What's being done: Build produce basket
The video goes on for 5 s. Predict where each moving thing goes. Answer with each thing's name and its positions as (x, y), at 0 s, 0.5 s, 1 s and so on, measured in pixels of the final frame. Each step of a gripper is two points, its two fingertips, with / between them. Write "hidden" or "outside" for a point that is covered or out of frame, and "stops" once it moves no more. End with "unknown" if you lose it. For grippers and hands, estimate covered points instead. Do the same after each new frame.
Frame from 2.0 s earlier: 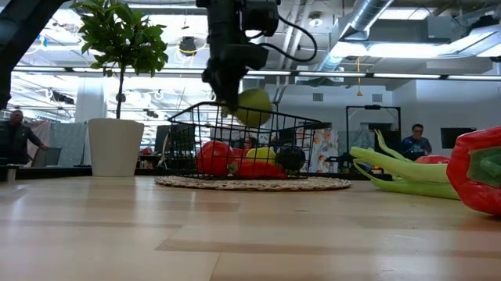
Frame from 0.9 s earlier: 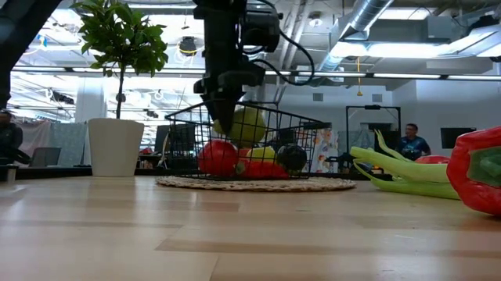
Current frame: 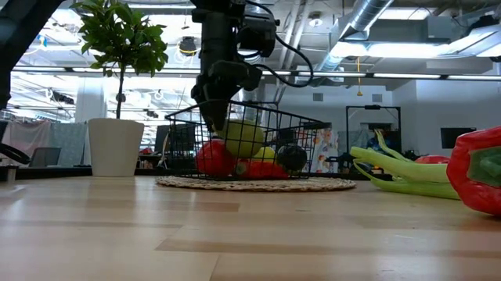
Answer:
green pear: (241, 138) (219, 158) stops
robot's left gripper: (212, 133)/(219, 131) (221, 95)/(228, 91) (328, 26)/outside (431, 41)/outside outside outside (474, 179)/outside (476, 174)/outside (494, 175)/outside outside (487, 181)/outside
robot's right gripper: outside/(445, 0) outside/(445, 0) outside/(485, 3) outside outside outside outside outside outside outside outside

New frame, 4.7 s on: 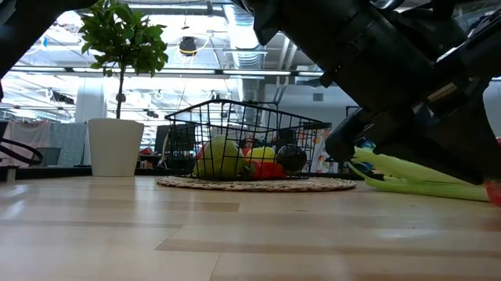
red bell pepper: (499, 172) (499, 172) (487, 137) (416, 120) (331, 110) (247, 99) (249, 115) (252, 130) (249, 143) (242, 153) (240, 158)
red tomato: (214, 158) (214, 158) (214, 158) (214, 158) (214, 158) (214, 158) (214, 158) (214, 158) (209, 158) (201, 157) (197, 157)
robot's left gripper: (495, 180)/outside (489, 180)/(494, 179) (466, 137)/(466, 137) (353, 70)/(353, 70) (251, 59)/(251, 59) (235, 82)/(235, 82) (230, 115)/(230, 115) (239, 118)/(239, 118) (239, 118)/(242, 118) (249, 100)/(259, 99) (337, 28)/(350, 15)

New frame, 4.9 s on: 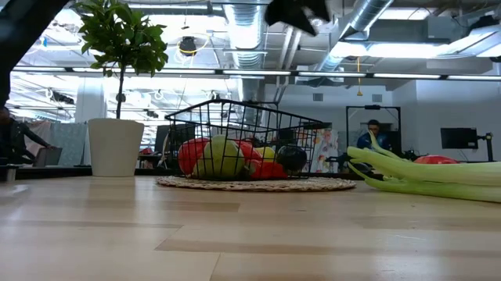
robot's left gripper: (317, 35)/(329, 22) (365, 77)/(382, 67) (370, 127)/(388, 121) (370, 136)/(391, 127) (372, 108)/(395, 88) (390, 56)/(419, 22) (389, 53)/(424, 13) (378, 62)/(413, 13) (324, 65)/(345, 21) (329, 45)/(351, 1) (328, 48)/(351, 8)
robot's right gripper: outside outside outside outside outside outside outside outside (422, 143)/(388, 136) outside outside

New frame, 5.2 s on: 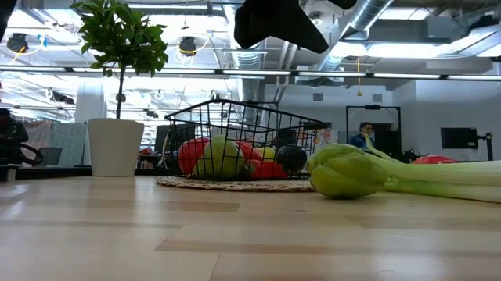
celery bunch: (436, 178) (415, 178) (398, 178) stops
green chayote: (347, 171) (327, 171) (311, 171) stops
pink peach: hidden hidden (431, 161) (489, 167) (499, 168) stops
robot's left gripper: (328, 48)/(352, 8) (328, 49)/(352, 9) (311, 61)/(333, 26) (311, 60)/(333, 24) (317, 57)/(340, 19) (322, 52)/(348, 13) (319, 53)/(344, 14) (319, 53)/(344, 14) (312, 58)/(336, 20) (313, 56)/(342, 12) (306, 26)/outside
robot's right gripper: outside outside (426, 140)/(434, 136) outside outside outside outside outside outside (499, 115)/(480, 121) outside

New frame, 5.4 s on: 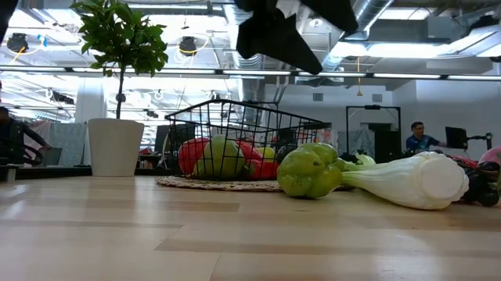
green chayote: (310, 171) (310, 171) (312, 171) (252, 169) (234, 169) stops
robot's left gripper: (323, 72)/(354, 34) (319, 134)/(354, 116) (298, 156)/(338, 146) (304, 163)/(323, 158) (351, 111)/(358, 107) (348, 102)/(399, 69) (341, 166)/(401, 147) (343, 195)/(388, 181) (387, 168)/(389, 168) (401, 151)/(410, 146) (371, 159)/(451, 125)

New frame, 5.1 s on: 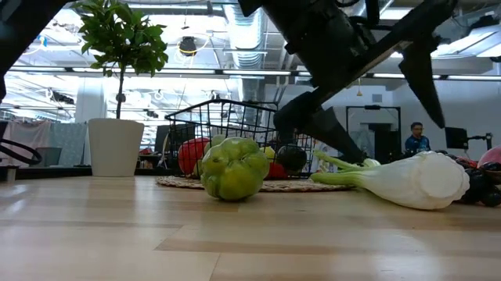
celery bunch: (400, 180) (408, 180) (408, 180) (407, 136) (406, 92) (364, 112) (329, 159) (319, 176) stops
green chayote: (234, 169) (234, 169) (234, 169) (234, 169) (234, 169) (234, 169) (226, 169) (220, 169) (216, 169) (228, 116) (254, 26)
robot's left gripper: (367, 161)/(445, 128) (374, 205)/(445, 177) (403, 188)/(424, 179) (424, 144)/(443, 134) (408, 82)/(424, 72) (344, 93)/(361, 87) (288, 107)/(331, 95) (205, 122)/(240, 128) (205, 164)/(239, 178) (199, 169)/(223, 178) (240, 52)/(268, 33)

